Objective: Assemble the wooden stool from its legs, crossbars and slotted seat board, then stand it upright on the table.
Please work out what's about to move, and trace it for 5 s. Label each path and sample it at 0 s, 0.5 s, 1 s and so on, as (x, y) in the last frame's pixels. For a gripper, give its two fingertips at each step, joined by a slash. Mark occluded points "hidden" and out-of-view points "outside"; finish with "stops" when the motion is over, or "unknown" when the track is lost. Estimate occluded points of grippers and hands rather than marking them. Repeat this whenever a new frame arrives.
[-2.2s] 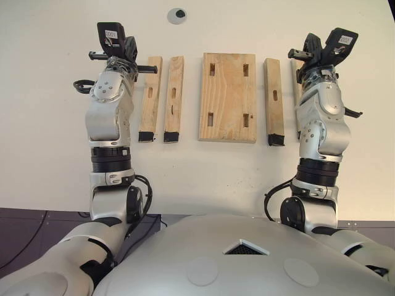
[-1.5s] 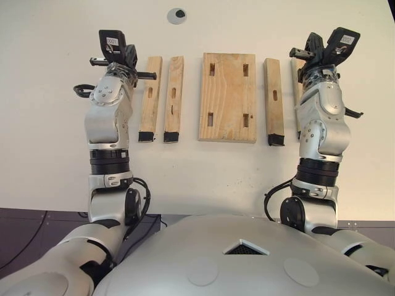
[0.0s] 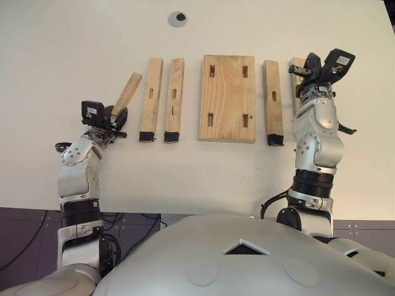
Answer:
plain wooden crossbar: (126, 96) (151, 38) (209, 8) (239, 18) (242, 24) (262, 25) (301, 41) (305, 65) (301, 73) (303, 73) (305, 73)
black-tipped wooden leg: (275, 102) (275, 102) (275, 102) (275, 102) (275, 102) (275, 102) (275, 102) (275, 102) (272, 102) (278, 100) (287, 99)
left gripper: (111, 106)/(126, 108) (140, 42)/(158, 43) (195, 11)/(213, 18) (220, 27)/(235, 39) (220, 35)/(233, 49) (189, 28)/(207, 39) (126, 26)/(145, 29) (106, 40)/(120, 39) (106, 45)/(120, 43) (107, 45)/(121, 43) (103, 50)/(117, 48)
right gripper: (310, 52)/(317, 55) (280, 20)/(295, 22) (256, 0)/(277, 0) (257, 0)/(276, 0) (259, 0)/(277, 0) (282, 0)/(298, 0) (320, 17)/(333, 19) (321, 43)/(332, 47) (315, 51)/(326, 55) (314, 53)/(326, 58) (311, 55)/(326, 59)

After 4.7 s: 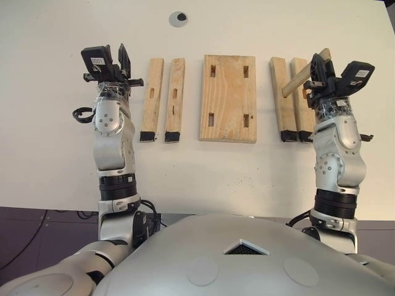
plain wooden crossbar: (306, 73) (304, 73) (299, 73) (298, 73) (320, 12) hidden hidden (270, 1) (239, 9) (221, 43) (227, 54)
black-tipped wooden leg: (283, 99) (289, 99) (286, 99) (281, 99) (293, 41) (280, 32) (268, 23) (252, 34) (228, 36) (176, 56) (181, 62)
wooden leg marked 9: (304, 99) (308, 99) (308, 99) (309, 98) (311, 97) stops
left gripper: (109, 44)/(122, 43) (100, 54)/(114, 51) (95, 64)/(108, 60) (98, 70)/(110, 65) (123, 18)/(143, 17) (140, 10)/(161, 9) (158, 2)/(179, 2) (165, 0)/(186, 0) (150, 0)/(168, 0) (159, 1)/(177, 5) (178, 11)/(186, 24)
right gripper: (315, 54)/(329, 59) (308, 55)/(324, 59) (276, 98)/(296, 89) (275, 114)/(295, 104) (289, 66)/(311, 58) (280, 58)/(298, 43) (270, 49)/(286, 28) (266, 69)/(277, 46) (266, 57)/(275, 39) (295, 10)/(306, 7) (301, 3)/(309, 2)

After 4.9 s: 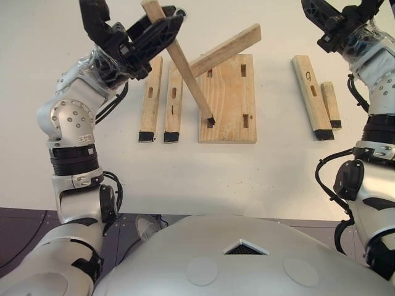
slotted wooden seat board: (227, 99) (230, 93) (232, 86) (234, 74) (230, 70) (225, 73) (221, 73) (213, 74) (205, 74) stops
plain wooden crossbar: (225, 51) (235, 68) (245, 77) (249, 61) (243, 54) (237, 57) (231, 64) (209, 63) (187, 60) stops
black-tipped wooden leg: (151, 99) (151, 99) (151, 99) (151, 99) (151, 99) (151, 99) (151, 99) (140, 96) (130, 92) stops
wooden leg marked with a line: (174, 99) (174, 99) (174, 99) (174, 99) (174, 99) (174, 99) (174, 99) (163, 97) (152, 94) (152, 94) hidden
black-tipped wooden leg: (179, 60) (187, 69) (197, 73) (203, 63) (196, 55) (190, 56) (187, 61) (166, 51) (146, 41) stops
left gripper: (175, 7)/(183, 17) (190, 30)/(196, 51) (206, 46)/(210, 75) (210, 39)/(216, 66) (201, 33)/(207, 58) (196, 36)/(201, 62) (195, 44)/(201, 76) (160, 62)/(173, 85) (126, 83)/(148, 96) (136, 106)/(155, 115) outside
right gripper: (302, 1)/(310, 0) (296, 10)/(304, 8) (291, 18)/(299, 16) (290, 25)/(297, 23) (276, 51)/(280, 48) (258, 81)/(261, 78) (250, 101)/(252, 97) (264, 92)/(267, 88) (278, 79)/(282, 76) (275, 80)/(279, 77) outside

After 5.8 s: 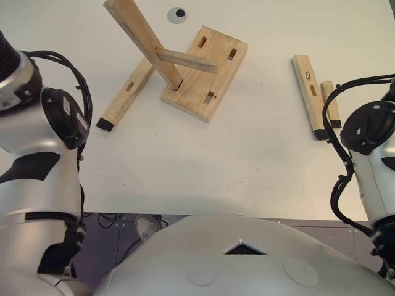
slotted wooden seat board: (205, 74) (205, 74) (205, 74) (205, 74) (205, 74) (205, 74) (205, 74) (203, 74) (200, 75) (195, 76) (193, 78)
plain wooden crossbar: (187, 60) (187, 60) (187, 60) (187, 60) (187, 60) (187, 60) (187, 60) (187, 61) (185, 63) (183, 65) (179, 70)
wooden leg marked with a line: hidden hidden (188, 1) (219, 7) (203, 2) (241, 19) (244, 43) (240, 50) (234, 56) (230, 60) (221, 63)
black-tipped wooden leg: (146, 41) (146, 41) (146, 41) (146, 41) (146, 41) (146, 41) (146, 41) (144, 41) (141, 45) (138, 51) (135, 53)
left gripper: outside outside outside (228, 0)/(246, 0) outside outside outside outside outside (190, 1)/(197, 4) (187, 43)/(192, 47)
right gripper: outside outside outside outside outside outside (251, 0)/(272, 0) (233, 24)/(249, 11) (219, 46)/(228, 23) (212, 57)/(220, 31) (203, 60)/(211, 37)

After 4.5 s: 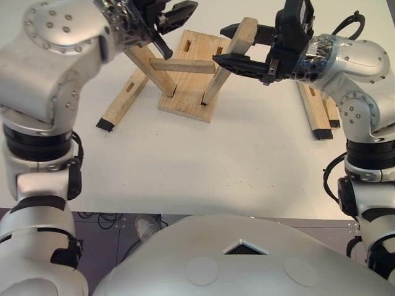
slotted wooden seat board: (195, 76) (193, 78) (188, 75) (186, 71) (193, 73) (207, 78) (207, 78) (207, 77) (207, 78) (206, 82) (207, 85)
plain wooden crossbar: (183, 65) (179, 70) (171, 64) (160, 59) (170, 61) (190, 68) (190, 68) (190, 68) (188, 69) (183, 72) (182, 70)
wooden leg marked with a line: (230, 60) (221, 63) (209, 58) (197, 57) (207, 60) (228, 67) (229, 67) (230, 68) (228, 69) (219, 74) (212, 77)
black-tipped wooden leg: (138, 51) (135, 53) (127, 45) (120, 38) (130, 40) (150, 45) (150, 45) (149, 45) (148, 45) (145, 47) (148, 45)
left gripper: (190, 1)/(197, 4) (187, 43)/(192, 47) (188, 29)/(192, 32) outside (89, 11)/(95, 16) (123, 33)/(128, 37) (124, 44)/(128, 48) (124, 54)/(127, 58) (128, 71)/(131, 75) (143, 102)/(146, 106) (146, 85)/(149, 89)
right gripper: (212, 57)/(220, 31) (203, 60)/(211, 37) (191, 58)/(199, 34) (220, 85)/(230, 68) (236, 44)/(243, 39) (244, 55)/(249, 51) (252, 36)/(258, 33) (260, 16)/(268, 15) (257, 14)/(265, 13) (218, 72)/(221, 68) (205, 80)/(207, 76)

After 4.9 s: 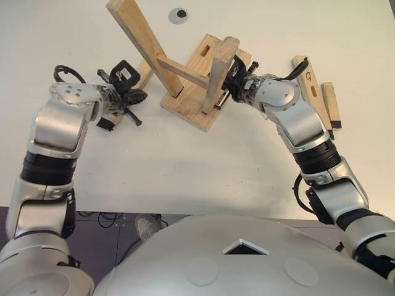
slotted wooden seat board: (206, 82) (210, 96) (213, 101) (214, 103) (211, 106) (208, 99) stops
plain wooden crossbar: (183, 72) (174, 66) (172, 62) (173, 60) (201, 35) (215, 25) stops
wooden leg marked with a line: (219, 74) (183, 87) (165, 89) (160, 88) (165, 30) (182, 20) stops
black-tipped wooden leg: (145, 47) (159, 38) (167, 32) (172, 30) (235, 22) (249, 22) stops
wooden leg marked 9: (312, 97) (312, 97) hidden hidden (312, 97) (312, 97) (312, 97) (312, 97) (307, 98) (306, 98) (302, 100)
black-tipped wooden crossbar: (331, 105) (331, 105) hidden hidden (331, 105) (331, 105) (331, 105) (331, 105) (330, 105) (326, 109) (330, 113)
left gripper: (144, 92)/(147, 96) (154, 56)/(157, 62) (150, 62)/(152, 67) (165, 137)/(166, 141) (176, 92)/(178, 96) (181, 75)/(183, 78) (123, 14)/(128, 15) (100, 33)/(105, 32) (97, 47)/(102, 46) (88, 58)/(92, 57) (82, 60)/(87, 58)
right gripper: (209, 78)/(210, 73) (190, 91)/(191, 86) (216, 74)/(218, 70) (241, 69)/(243, 65) (236, 99)/(238, 96) (238, 84)/(240, 81) (300, 32)/(318, 28) (325, 73)/(346, 69) (317, 100)/(333, 95) (320, 111)/(330, 104) (325, 118)/(336, 111)

